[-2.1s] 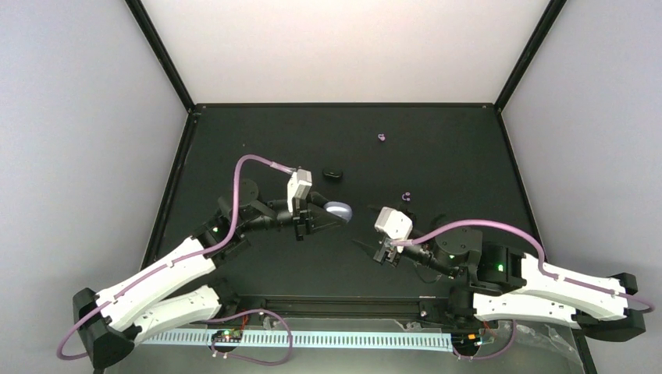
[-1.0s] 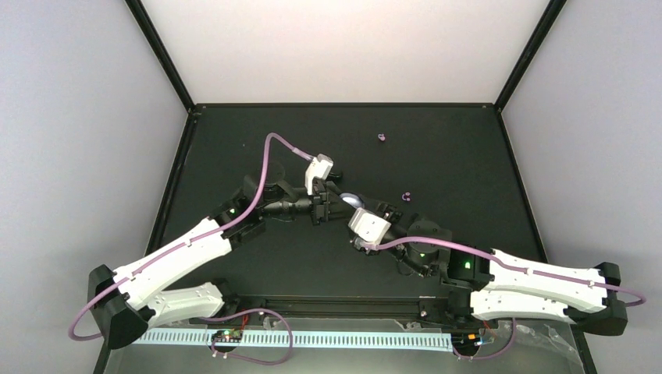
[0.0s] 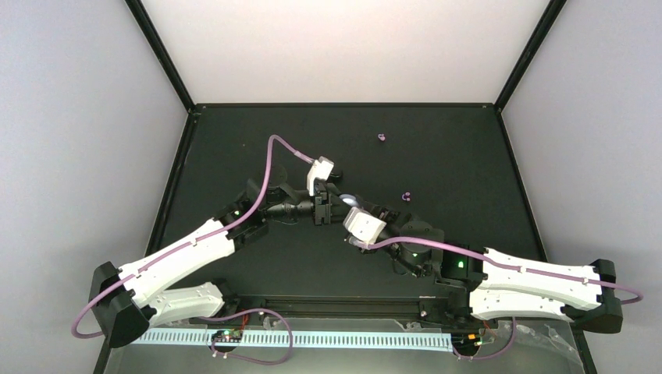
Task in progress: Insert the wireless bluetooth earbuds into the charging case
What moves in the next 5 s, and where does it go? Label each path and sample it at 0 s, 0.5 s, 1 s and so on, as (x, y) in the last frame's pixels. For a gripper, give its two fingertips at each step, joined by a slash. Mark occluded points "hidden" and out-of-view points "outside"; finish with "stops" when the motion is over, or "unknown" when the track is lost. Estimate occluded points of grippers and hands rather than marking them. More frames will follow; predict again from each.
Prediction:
lavender charging case: (349, 202) (350, 202) (350, 202) (350, 202) (347, 214) (344, 227) (340, 234) (338, 235) stops
left gripper: (349, 198)/(351, 213) (349, 199)/(351, 213) (348, 200)/(350, 213) (348, 199)/(350, 213) (346, 210)/(348, 225) (344, 221)/(347, 237) (341, 228)/(344, 246) (339, 229)/(342, 246) (337, 229)/(340, 246) stops
right gripper: (343, 210)/(355, 197) (344, 210)/(356, 197) (344, 210)/(356, 197) (344, 212)/(357, 196) (347, 224)/(362, 199) (350, 237)/(366, 203) (344, 246)/(365, 209) (342, 244)/(363, 209) (340, 242)/(362, 208) (347, 240)/(368, 204) (345, 250)/(363, 211)

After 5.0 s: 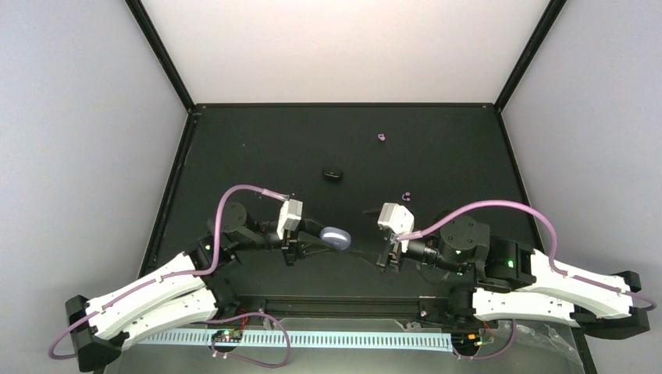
lavender charging case: (335, 238) hidden hidden hidden hidden hidden hidden (326, 225) (326, 225) (326, 225) hidden
left gripper: (335, 231)/(336, 249) (327, 190)/(324, 209) (335, 210)/(333, 224) (336, 216)/(334, 229) (333, 218)/(332, 231) (331, 218)/(330, 233) (303, 200)/(303, 212) (283, 185)/(284, 194) (287, 200)/(286, 207) (289, 200)/(288, 208) (293, 202)/(292, 208)
right gripper: (344, 251)/(362, 212) (372, 216)/(403, 193) (413, 207)/(445, 188) (419, 206)/(452, 188) (416, 207)/(449, 189) (414, 208)/(446, 188) (381, 210)/(407, 193) (335, 219)/(347, 205) (316, 224)/(330, 212) (318, 229)/(330, 216) (319, 232)/(330, 218)

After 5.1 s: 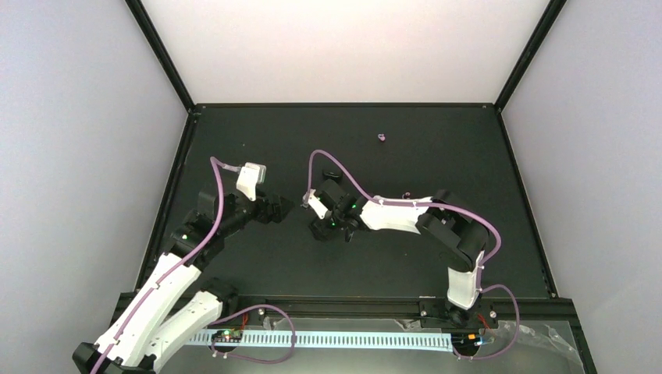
lavender charging case: hidden hidden hidden (334, 215) (350, 213) (346, 217) (345, 217) (343, 216) (337, 224) (332, 235) (333, 234)
left gripper: (294, 202)/(293, 209) (294, 202)/(293, 209) (295, 202)/(294, 208) (300, 201)/(301, 209) (321, 201)/(330, 216) (338, 212)/(341, 226) (342, 212)/(343, 227) (341, 212)/(343, 226) (335, 219)/(338, 234) (331, 229)/(332, 245) (331, 227)/(333, 244)
right gripper: (320, 232)/(330, 218) (322, 232)/(329, 219) (323, 229)/(332, 216) (329, 222)/(339, 210) (345, 220)/(356, 208) (342, 224)/(353, 212) (341, 224)/(352, 212) (340, 232)/(356, 209) (342, 244)/(359, 204) (341, 250)/(357, 202) (334, 239)/(359, 199)

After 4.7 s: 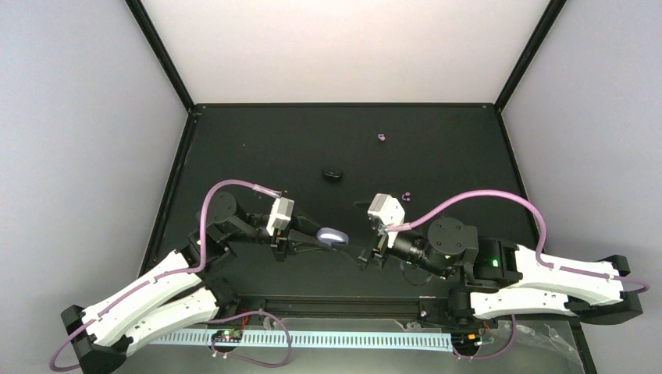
lavender charging case: (332, 237) (332, 231) (331, 227) (328, 223) stops
left gripper: (331, 231)/(332, 247) (330, 226)/(333, 242) (328, 223)/(332, 239) (325, 220)/(329, 237) stops
right gripper: (335, 248)/(355, 204) (338, 229)/(364, 193) (345, 208)/(376, 180) (361, 189)/(388, 172) (392, 187)/(402, 177) (388, 158)/(397, 146) (370, 131)/(383, 124) (371, 130)/(386, 128) (373, 131)/(388, 133) (376, 135)/(386, 136) (378, 136)/(385, 136)

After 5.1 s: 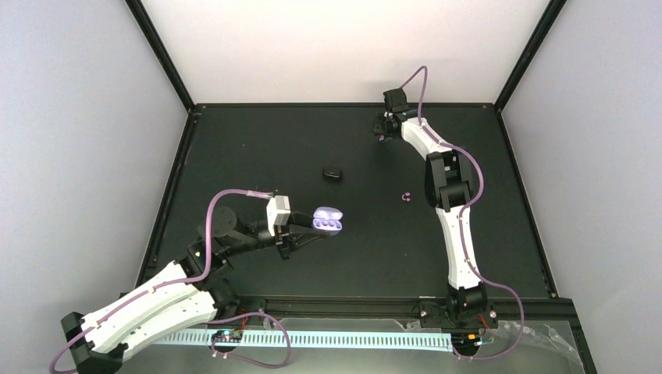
lavender charging case: (328, 220) (328, 220) (328, 220) (325, 221) (322, 222) (318, 226) (313, 225) (304, 226) stops
purple earbud: (382, 137) (382, 137) (382, 138) (386, 147) (384, 171) (337, 231) (325, 250) hidden hidden hidden hidden
left gripper: (325, 218)/(329, 235) (325, 218)/(329, 235) (325, 218)/(329, 235) (322, 219)/(326, 235) (319, 220)/(323, 237) (314, 223)/(319, 240) (309, 224)/(314, 240) (300, 226)/(305, 242) stops
right gripper: (379, 136)/(385, 136) (379, 136)/(385, 136) (379, 137)/(385, 137) (383, 146)/(389, 145) (385, 168)/(391, 165) (375, 213)/(378, 206) (342, 220)/(346, 213) (311, 256)/(319, 248) (319, 256)/(328, 248) stops

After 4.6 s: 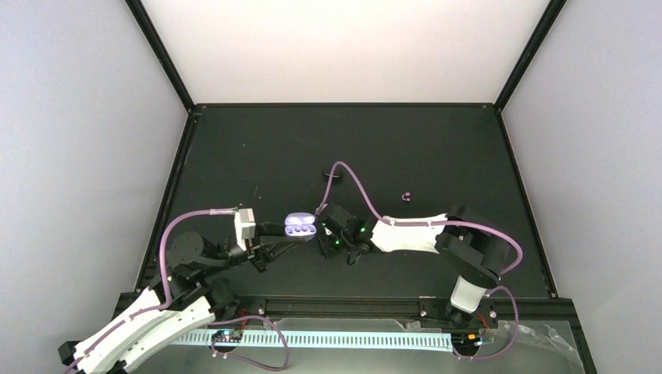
lavender charging case: (300, 226) (300, 226) (300, 225) (300, 225) (300, 225) (302, 222) (306, 216) (319, 203) (332, 191) (341, 182) (345, 186)
purple earbud: hidden hidden hidden hidden hidden hidden (365, 214) (369, 198) (370, 185) (362, 183) hidden
left gripper: (297, 226)/(301, 242) (297, 226)/(301, 241) (297, 225)/(301, 241) (297, 225)/(301, 241) (297, 225)/(301, 240) (298, 222)/(303, 238) (303, 217)/(309, 232) (316, 205)/(322, 220) (327, 193)/(335, 207) (335, 185)/(345, 197) (340, 189)/(349, 199)
right gripper: (321, 254)/(330, 248) (319, 252)/(329, 245) (318, 249)/(327, 243) (318, 249)/(327, 244) (322, 251)/(328, 248) (332, 242)/(337, 239) (362, 218)/(366, 213) (367, 202)/(371, 195) (368, 189)/(371, 182) (358, 187)/(361, 181) (348, 191)/(351, 186)

